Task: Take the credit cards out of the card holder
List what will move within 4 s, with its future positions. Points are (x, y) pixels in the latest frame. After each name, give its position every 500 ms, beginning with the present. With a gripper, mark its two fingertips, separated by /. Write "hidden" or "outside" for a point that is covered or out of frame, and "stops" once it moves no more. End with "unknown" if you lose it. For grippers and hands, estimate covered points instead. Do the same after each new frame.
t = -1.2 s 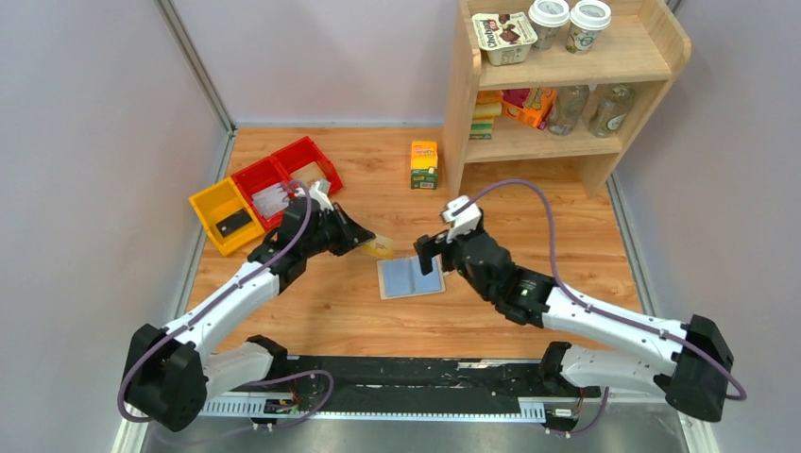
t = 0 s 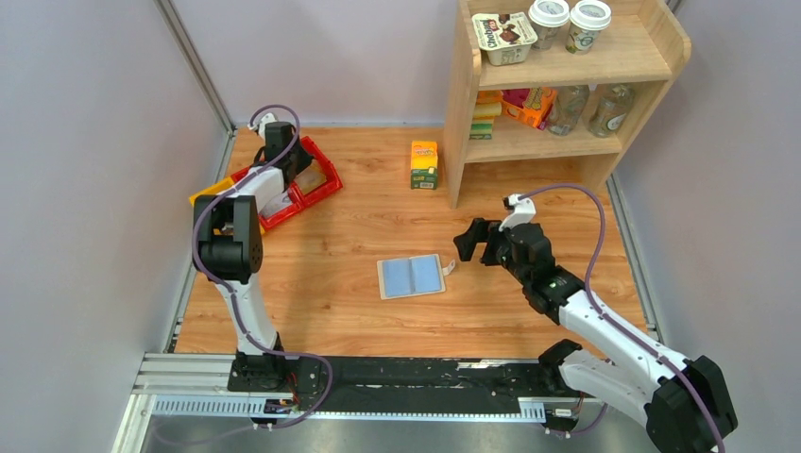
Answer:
open blue card holder: (412, 277) (412, 277) (412, 277) (412, 277) (412, 277) (412, 277) (412, 277) (416, 277) (428, 275)
robot's left gripper: (307, 156)/(307, 156) (297, 167)/(306, 160) (285, 163)/(305, 155) (274, 235)/(298, 231) (263, 250)/(289, 247) (262, 249)/(288, 247) (262, 249)/(288, 247) (261, 249)/(287, 247) (250, 249)/(279, 245)
robot's right gripper: (456, 238)/(487, 237) (456, 244)/(488, 241) (429, 254)/(461, 245) (388, 283)/(418, 266) (388, 287)/(417, 273) (386, 288)/(417, 274) (388, 287)/(413, 276) (400, 280)/(420, 275) (444, 233)/(480, 234)

